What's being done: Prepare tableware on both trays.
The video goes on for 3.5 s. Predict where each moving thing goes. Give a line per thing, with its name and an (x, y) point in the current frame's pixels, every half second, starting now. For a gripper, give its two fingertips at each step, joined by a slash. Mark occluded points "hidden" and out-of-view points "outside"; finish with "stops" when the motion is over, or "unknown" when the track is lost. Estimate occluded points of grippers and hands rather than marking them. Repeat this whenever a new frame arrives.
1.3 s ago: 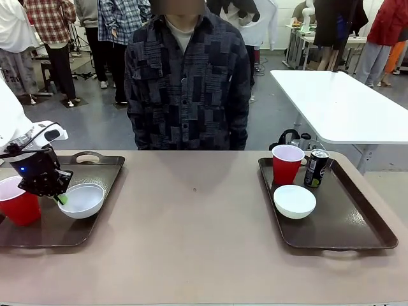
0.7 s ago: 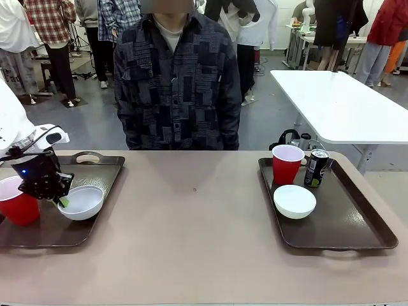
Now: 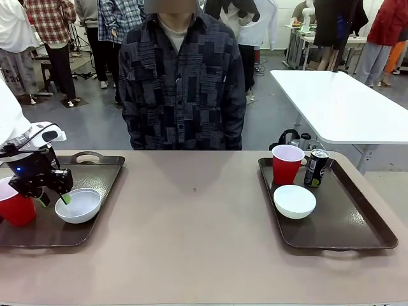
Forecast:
robot's left gripper: (71, 202)/(44, 205) (62, 191)/(29, 193) (52, 179)/(17, 180) (53, 183)/(18, 184) (53, 183)/(18, 184) (45, 144)/(23, 165) outside outside

